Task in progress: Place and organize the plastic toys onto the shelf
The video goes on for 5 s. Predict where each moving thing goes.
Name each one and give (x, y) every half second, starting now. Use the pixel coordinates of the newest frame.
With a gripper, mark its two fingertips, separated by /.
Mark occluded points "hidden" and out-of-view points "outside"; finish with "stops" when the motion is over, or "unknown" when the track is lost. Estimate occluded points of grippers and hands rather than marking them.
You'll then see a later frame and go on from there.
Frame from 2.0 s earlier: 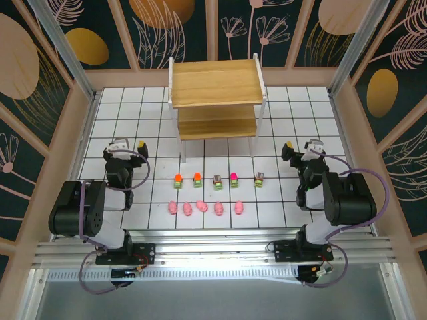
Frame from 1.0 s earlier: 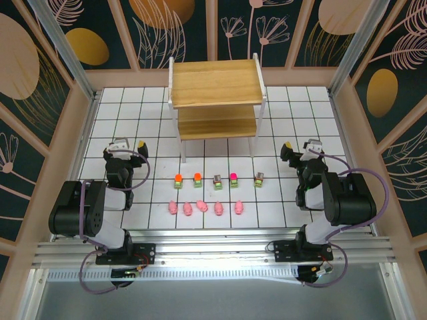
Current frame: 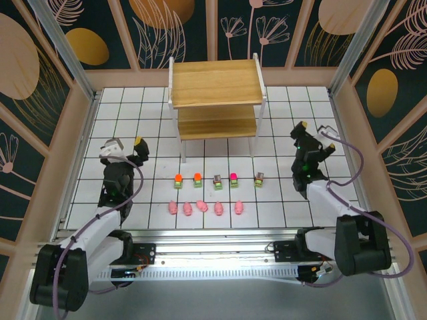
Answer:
robot's left gripper: (114, 145)/(137, 138) (149, 155)/(173, 156) (154, 164)/(178, 165) (158, 163)/(181, 165) (158, 163)/(180, 165) (159, 164)/(180, 166) (159, 164)/(181, 166) (160, 164)/(182, 166) (160, 164)/(182, 166) (161, 165)/(182, 167) (168, 165)/(189, 169)
robot's right gripper: (306, 125)/(326, 140) (268, 145)/(291, 153) (247, 166)/(271, 170) (232, 188)/(251, 189) (234, 202)/(248, 204) (234, 206)/(247, 208) (235, 206)/(246, 208) (234, 207)/(243, 208) (234, 207)/(243, 208) (236, 206)/(243, 207) (238, 181)/(246, 183)

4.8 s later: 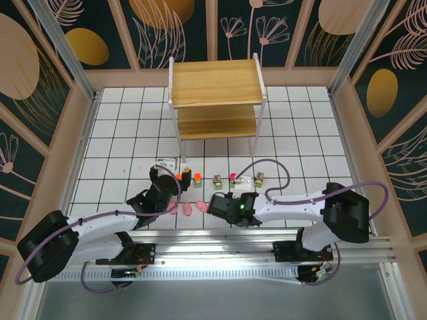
robot's left gripper: (164, 166)/(185, 168) (176, 164)/(196, 170) (181, 166)/(200, 174) (182, 167)/(200, 175) (181, 167)/(200, 174) (181, 167)/(200, 174) (181, 167)/(200, 174) (179, 167)/(199, 174) (174, 164)/(194, 170) (168, 172)/(187, 177) (169, 185)/(187, 190)
robot's right gripper: (235, 196)/(242, 197) (240, 155)/(248, 156) (244, 132)/(252, 133) (241, 125)/(248, 125) (240, 126)/(247, 126) (240, 126)/(249, 127) (239, 125)/(250, 126) (238, 125)/(250, 126) (231, 135)/(243, 136) (219, 169)/(231, 168) (215, 201)/(226, 199)

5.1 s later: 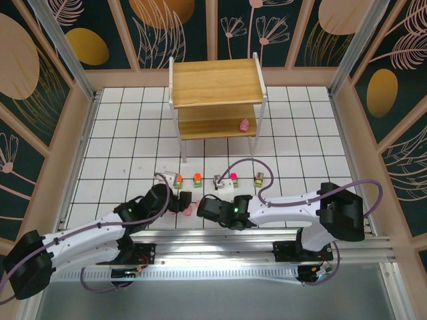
robot's right gripper: (216, 204)/(226, 203) (215, 209)/(227, 208) (213, 210)/(224, 210) (216, 209)/(227, 208) (215, 206)/(225, 206) (213, 211)/(223, 209) (216, 210)/(224, 209) (216, 204)/(224, 203) (217, 200)/(225, 199) (216, 194)/(225, 193) (212, 196)/(228, 194)

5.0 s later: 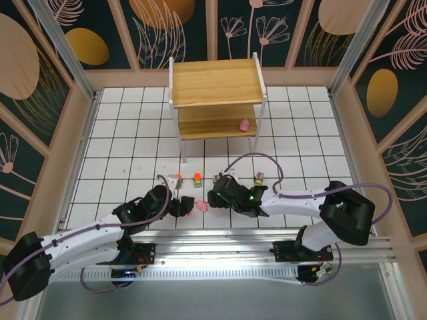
robot's right gripper: (212, 196)/(228, 194) (209, 197)/(225, 194) (207, 200)/(222, 196) (207, 207)/(221, 202) (210, 206)/(225, 200) (211, 202)/(223, 194) (212, 204)/(223, 196) (212, 204)/(220, 197) (213, 203)/(218, 199) (208, 192)/(213, 189) (219, 152)/(225, 152)

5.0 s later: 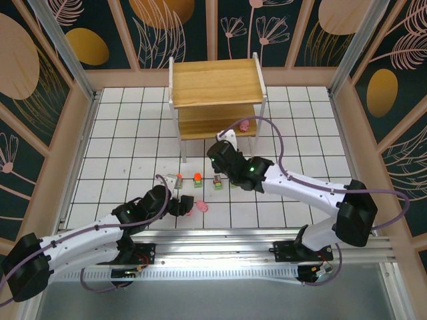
robot's right gripper: (219, 154)/(224, 153) (227, 136)/(233, 136) (231, 133)/(236, 133) (230, 129)/(235, 130) (232, 127)/(237, 129) (232, 127)/(240, 129) (231, 127)/(241, 129) (230, 127)/(240, 130) (230, 130)/(241, 132) (229, 142)/(241, 144) (212, 185)/(222, 182)

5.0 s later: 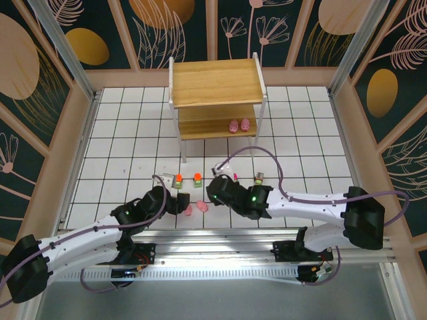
robot's left gripper: (170, 190)/(187, 194) (170, 190)/(187, 193) (168, 197)/(185, 199) (167, 204)/(179, 205) (164, 205)/(176, 205) (166, 206)/(177, 206) (167, 206)/(178, 206) (166, 210)/(175, 210) (167, 210)/(174, 210) (173, 200)/(179, 200) (191, 177)/(199, 178)
robot's right gripper: (211, 187)/(221, 184) (201, 211)/(210, 204) (201, 209)/(211, 201) (206, 207)/(215, 200) (205, 206)/(214, 200) (204, 206)/(212, 199) (205, 207)/(214, 200) (206, 208)/(214, 201) (207, 208)/(215, 201) (211, 201)/(220, 195) (229, 184)/(239, 181)

